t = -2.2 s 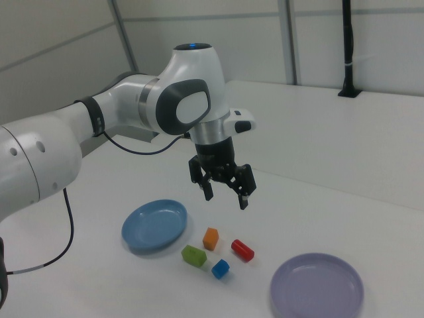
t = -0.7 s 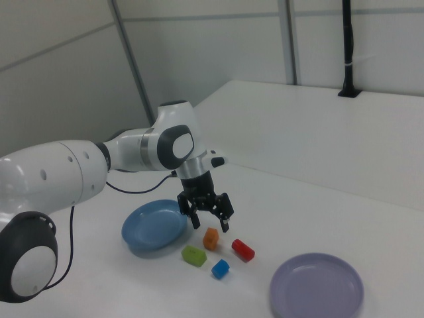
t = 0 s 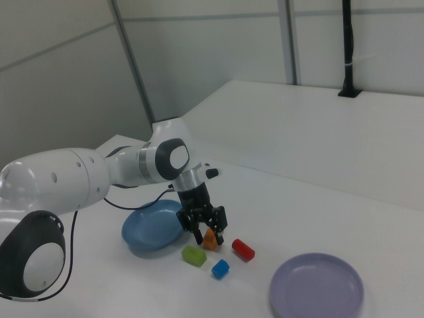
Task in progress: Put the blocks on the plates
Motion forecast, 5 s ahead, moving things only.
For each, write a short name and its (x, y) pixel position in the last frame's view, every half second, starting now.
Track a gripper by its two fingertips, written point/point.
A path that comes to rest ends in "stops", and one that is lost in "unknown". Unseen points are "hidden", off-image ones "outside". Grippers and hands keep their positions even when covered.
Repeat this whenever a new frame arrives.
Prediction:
orange block: (211, 238) (201, 228) (191, 218) (182, 211) (175, 216) (169, 221) stops
gripper: (221, 243)/(202, 243) (216, 246)/(207, 246) (216, 229)/(207, 229) (178, 217)/(169, 218) (174, 225)/(165, 226) (172, 220)/(154, 222) (202, 221)/(178, 221) (215, 244)/(190, 241) (211, 250)/(187, 247) (208, 249)/(183, 247) (205, 250)/(180, 247)

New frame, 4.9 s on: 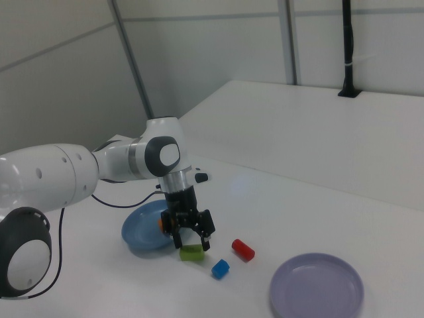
green block: (191, 252) (191, 252) (191, 252) (186, 248) (169, 236) (153, 224) (145, 218) (151, 222) (154, 225) stops
gripper: (206, 250)/(181, 248) (204, 249)/(179, 247) (200, 251)/(174, 250) (201, 257)/(179, 255) (202, 251)/(183, 249) (185, 220)/(166, 219) (151, 218)/(133, 219) (159, 227)/(140, 229) (176, 211)/(154, 212) (237, 230)/(213, 225) (248, 236)/(223, 231)

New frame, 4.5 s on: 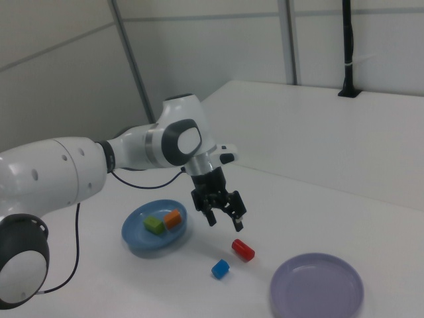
red cylinder block: (242, 250) (242, 250) (242, 250) (246, 249) (260, 243) (286, 252) (308, 271) (309, 276) stops
gripper: (239, 230)/(214, 225) (248, 236)/(223, 231) (251, 252)/(227, 247) (254, 257)/(232, 252) (258, 255)/(240, 251) (301, 258)/(280, 250) (321, 284)/(296, 272) (326, 277)/(296, 265) (275, 264)/(246, 256) (237, 266)/(209, 262) (233, 276)/(208, 272)

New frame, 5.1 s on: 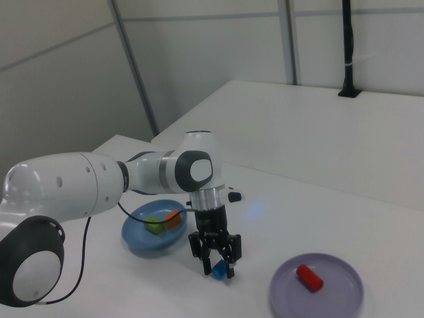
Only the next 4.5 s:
blue cube: (221, 269) (244, 270) (268, 270) (292, 271) (298, 285) (301, 293) stops
gripper: (231, 277)/(209, 273) (225, 276)/(214, 275) (241, 256)/(229, 254) (297, 280)/(285, 275) (304, 299)/(290, 293) (315, 283)/(283, 272) (273, 216)/(244, 206) (266, 213)/(237, 202) (262, 211)/(232, 201) (261, 212)/(232, 201)

